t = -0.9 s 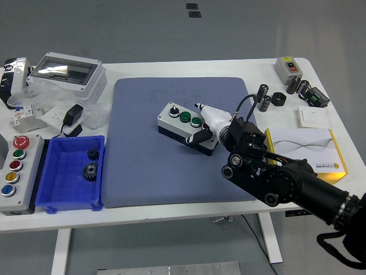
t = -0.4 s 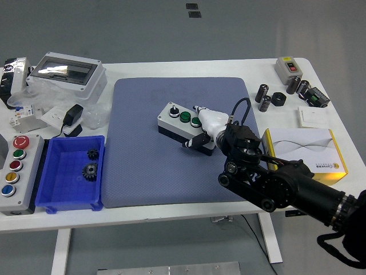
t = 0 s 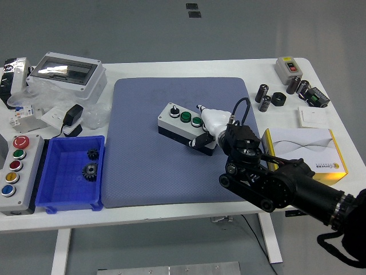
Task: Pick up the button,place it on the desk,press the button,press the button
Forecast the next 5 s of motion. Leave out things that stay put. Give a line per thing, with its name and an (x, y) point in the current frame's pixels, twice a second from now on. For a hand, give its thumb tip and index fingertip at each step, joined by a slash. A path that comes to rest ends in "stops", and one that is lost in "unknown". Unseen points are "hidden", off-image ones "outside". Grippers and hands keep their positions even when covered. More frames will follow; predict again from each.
grey four-button control box: (189, 129) (186, 129) (186, 144) (188, 156) (189, 158) (194, 161) (196, 161) (196, 156) (197, 155) (200, 156) (201, 157)
white five-fingered robot hand: (190, 144)/(198, 107) (188, 146)/(195, 112) (195, 161)/(190, 125) (201, 173)/(188, 136) (202, 174)/(190, 138) (206, 174)/(190, 142) (206, 172)/(191, 139) (203, 165)/(193, 137) (205, 163)/(194, 133) (209, 156)/(195, 128) (220, 139)/(206, 117)

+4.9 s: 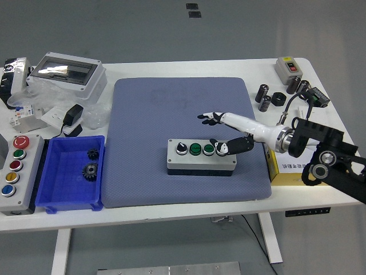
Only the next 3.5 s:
white five-fingered robot hand: (211, 140)/(198, 117) (256, 136)/(240, 115) (259, 154)/(232, 134) (247, 158)/(223, 144) (241, 162)/(222, 147) (241, 133)/(223, 114) (261, 83)/(256, 50) (300, 77)/(307, 41)

